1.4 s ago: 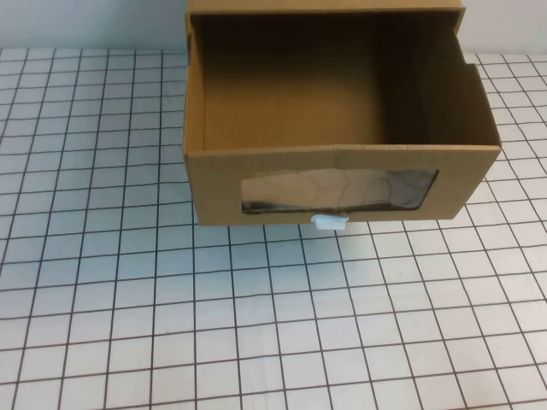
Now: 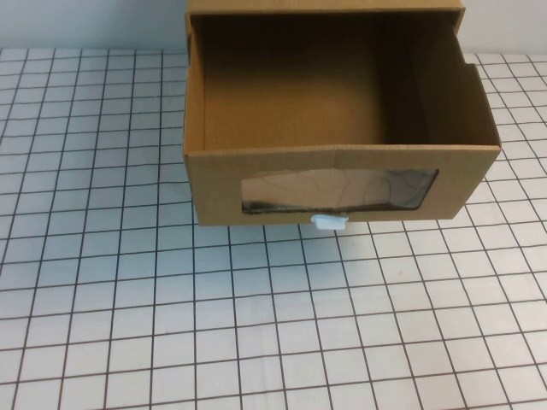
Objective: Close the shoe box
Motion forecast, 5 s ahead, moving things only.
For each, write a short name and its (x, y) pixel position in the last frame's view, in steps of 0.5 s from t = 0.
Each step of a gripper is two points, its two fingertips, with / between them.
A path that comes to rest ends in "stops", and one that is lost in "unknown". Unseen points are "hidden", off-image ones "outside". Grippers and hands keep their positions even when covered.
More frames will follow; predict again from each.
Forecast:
brown cardboard shoe box drawer with window: (337, 120) (337, 120) (337, 120) (337, 120) (337, 120) (337, 120) (337, 114) (334, 95) (328, 78) (326, 72) (326, 70)
robot's right gripper: outside outside outside outside (504, 43)/(504, 43) (325, 200)/(325, 199) (307, 230)/(307, 230) (280, 195)/(280, 195) (284, 140)/(284, 140) (300, 108)/(300, 108) (307, 82)/(307, 82)

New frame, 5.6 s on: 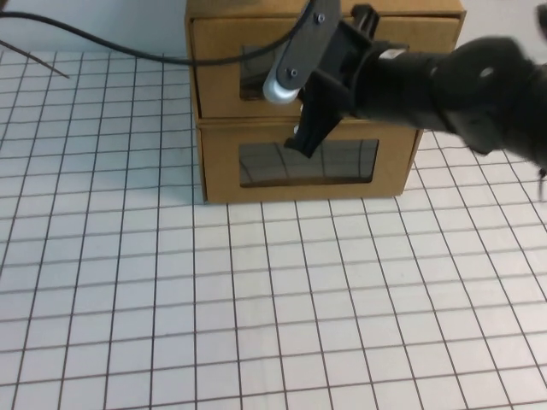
robot's right gripper: (278, 77)/(278, 77) outside outside outside outside outside outside outside outside outside outside

